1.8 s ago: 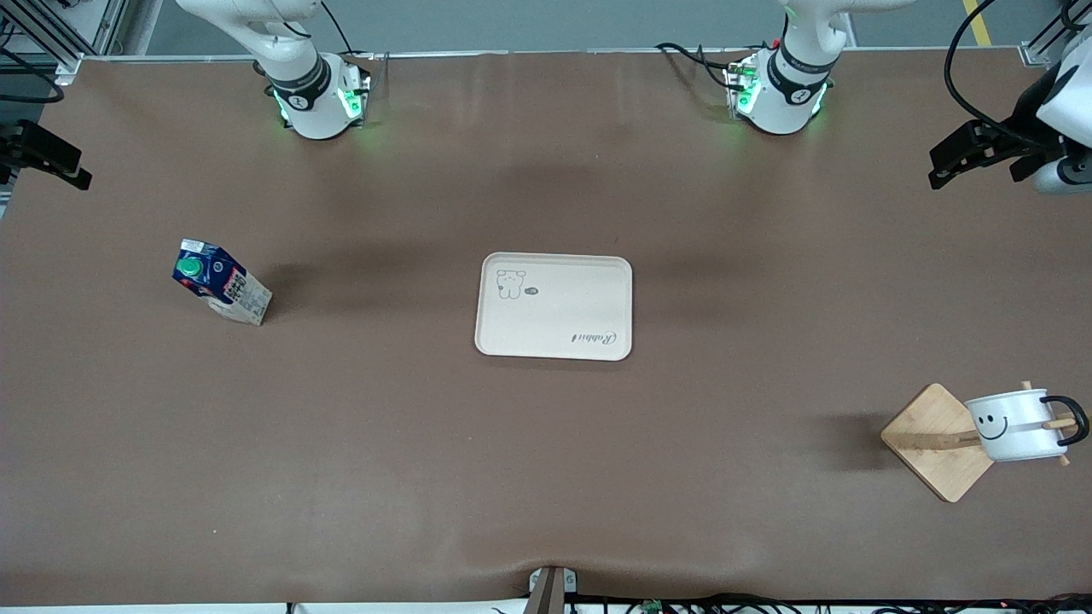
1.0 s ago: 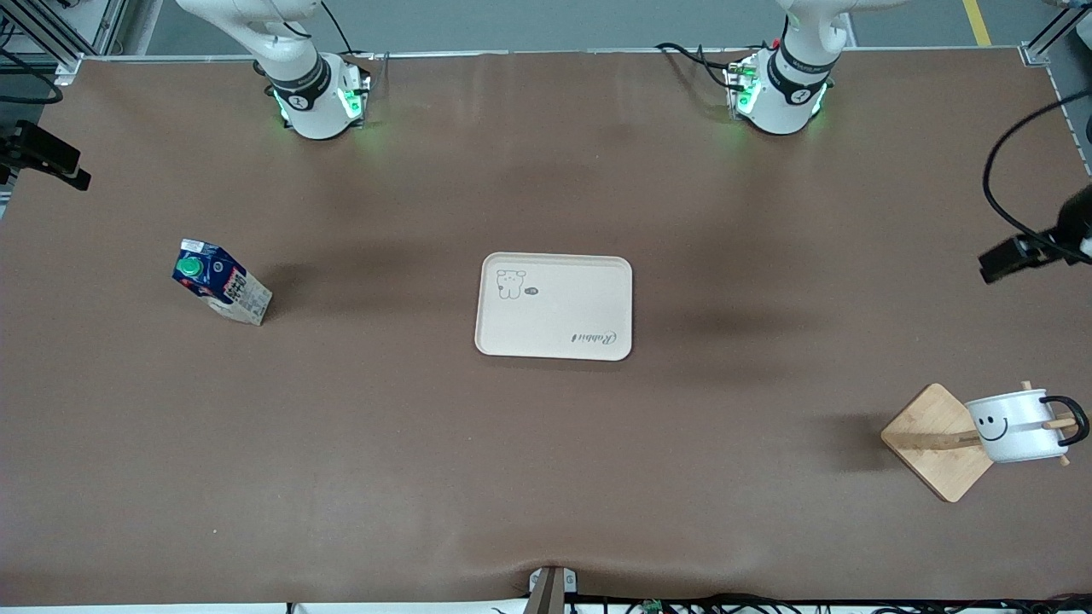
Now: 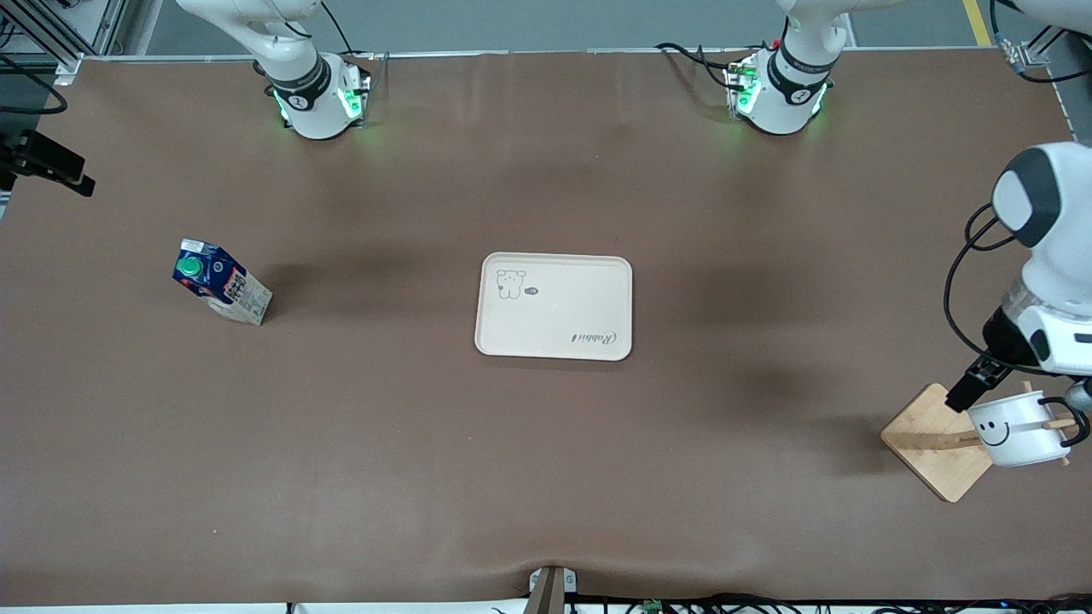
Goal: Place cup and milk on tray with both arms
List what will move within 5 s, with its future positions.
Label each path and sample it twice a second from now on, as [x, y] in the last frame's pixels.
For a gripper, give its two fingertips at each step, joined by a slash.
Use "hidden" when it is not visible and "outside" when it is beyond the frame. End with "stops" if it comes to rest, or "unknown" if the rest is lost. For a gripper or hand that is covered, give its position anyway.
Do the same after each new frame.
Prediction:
white smiley mug: [1024, 430] [1022, 426] [1022, 426] [1023, 431] [1023, 436] [1011, 440] [977, 429] [895, 396] [775, 354] [699, 317] [646, 281]
robot's left gripper: [955, 410]/[992, 374] [955, 424]/[994, 394] [961, 430]/[999, 402] [964, 432]/[994, 411] [970, 432]/[975, 428] [956, 437]/[961, 434] [927, 422]/[932, 419] [851, 390]/[856, 387] [730, 338]/[735, 335] [631, 291]/[635, 289] [602, 267]/[606, 265]
robot's right gripper: [16, 184]/[90, 190] [15, 184]/[90, 190] [15, 184]/[90, 190] [15, 184]/[89, 190] [14, 184]/[89, 190] [14, 184]/[88, 190] [14, 184]/[88, 190] [13, 184]/[87, 191] [15, 186]/[89, 193] [26, 199]/[98, 205] [28, 220]/[97, 224]

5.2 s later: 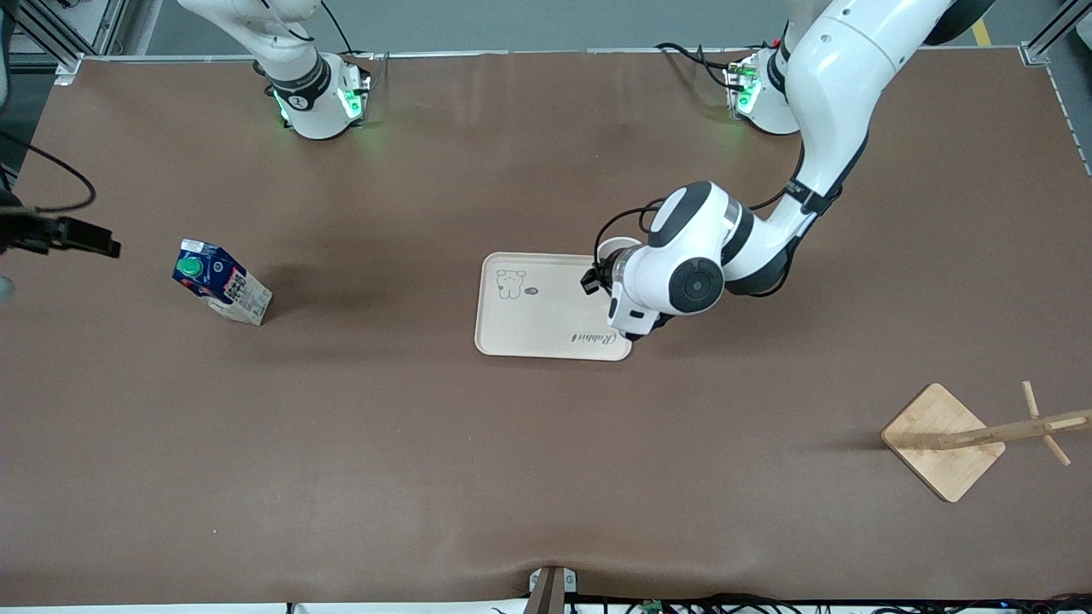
blue and white milk carton: [222, 281] [222, 281] [222, 281] [222, 281] [222, 281] [222, 281] [222, 281] [221, 282] [215, 277] [240, 265] [356, 272]
robot's left gripper: [594, 265]/[598, 263] [583, 259]/[587, 256] [578, 265]/[589, 258] [565, 299]/[603, 275] [660, 345]/[704, 316] [791, 337]/[846, 312] [886, 291]/[955, 273] [945, 226]/[1026, 216] [950, 195]/[1030, 187] stops
robot's right gripper: [51, 248]/[116, 251] [110, 281]/[167, 283] [144, 293]/[195, 296] [153, 273]/[203, 277] [158, 260]/[206, 269] [166, 259]/[213, 268] [172, 259]/[219, 268] [185, 261]/[225, 269] [174, 260]/[209, 267] [207, 241]/[244, 247] [349, 250]/[385, 250]

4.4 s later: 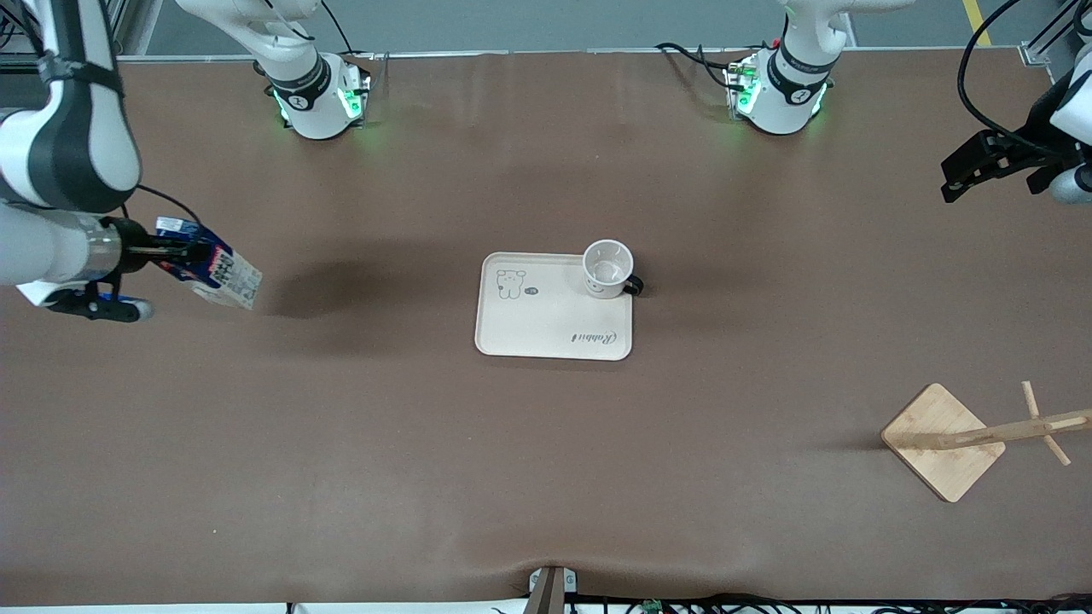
blue and white milk carton: [206, 263] [323, 270] [440, 277] [508, 282] stops
robot's right gripper: [170, 243]/[208, 249] [314, 245]/[350, 247] [428, 260]/[463, 258] [481, 263]/[514, 264] [489, 266]/[522, 268] [491, 270]/[530, 272] stops

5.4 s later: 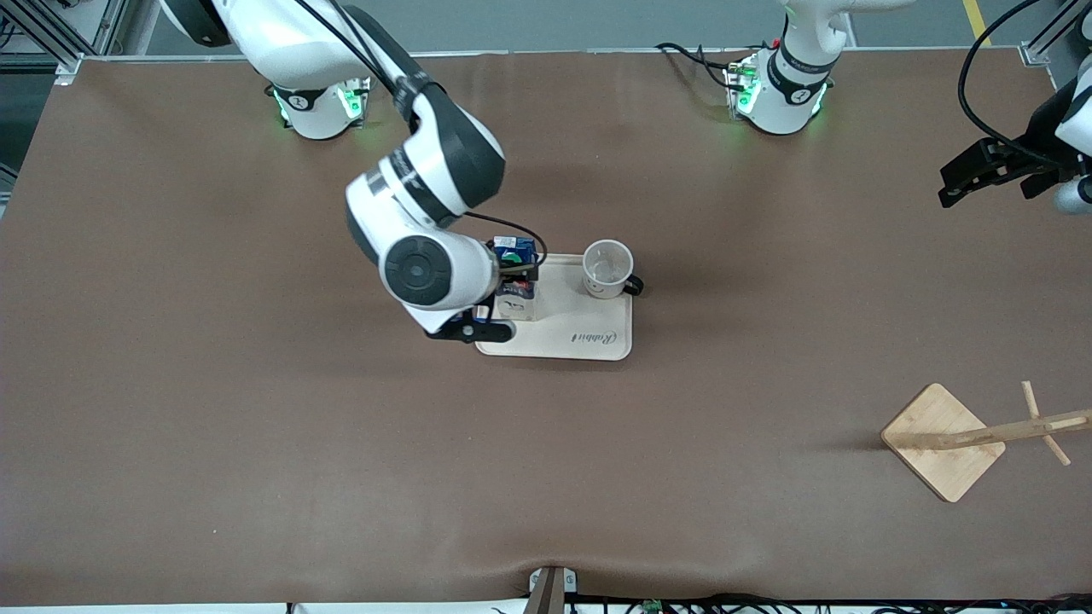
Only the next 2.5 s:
robot's right gripper: [471, 269]/[524, 271] [335, 275]/[393, 284] [135, 227]/[207, 231] [42, 207]/[112, 209] [28, 218]/[100, 220] [30, 203]/[101, 207]

